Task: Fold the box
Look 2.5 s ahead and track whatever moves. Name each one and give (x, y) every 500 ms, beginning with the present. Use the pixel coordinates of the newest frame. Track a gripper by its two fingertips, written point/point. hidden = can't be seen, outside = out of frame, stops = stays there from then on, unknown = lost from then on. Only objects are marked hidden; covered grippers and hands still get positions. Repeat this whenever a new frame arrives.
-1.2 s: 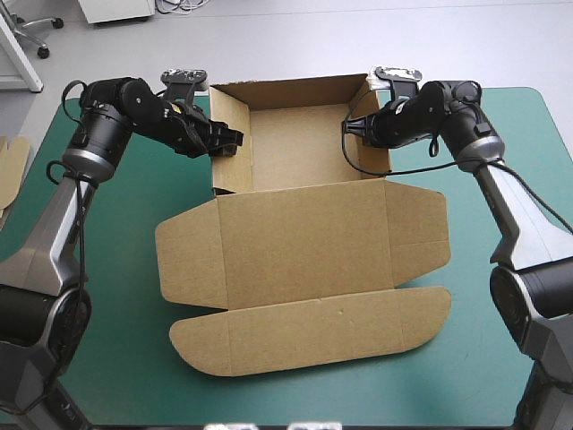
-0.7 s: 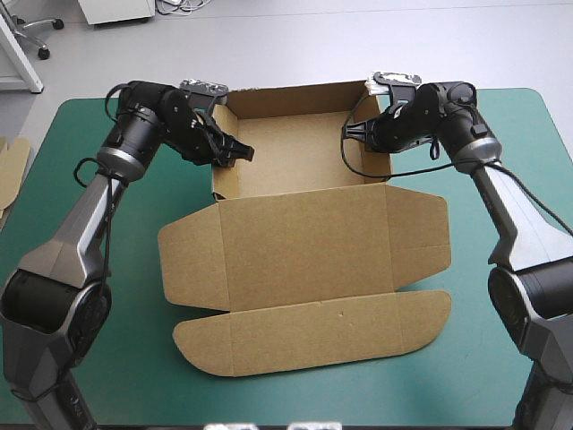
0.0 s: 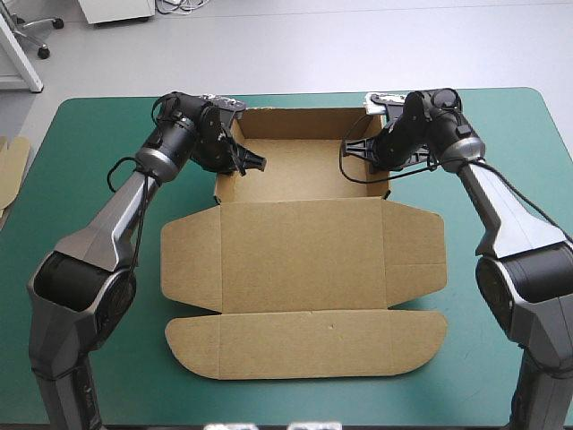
brown cardboard box: (304, 249) (302, 256) (301, 262) (299, 262) stops
left gripper: (225, 168)/(230, 168) (229, 174)/(234, 174) (233, 181)/(238, 181) (228, 176)/(239, 177) (223, 170)/(241, 174) (218, 165)/(242, 170)
right gripper: (380, 166)/(374, 166) (377, 175)/(371, 175) (374, 184)/(369, 184) (381, 180)/(369, 181) (389, 176)/(369, 178) (396, 172)/(369, 176)

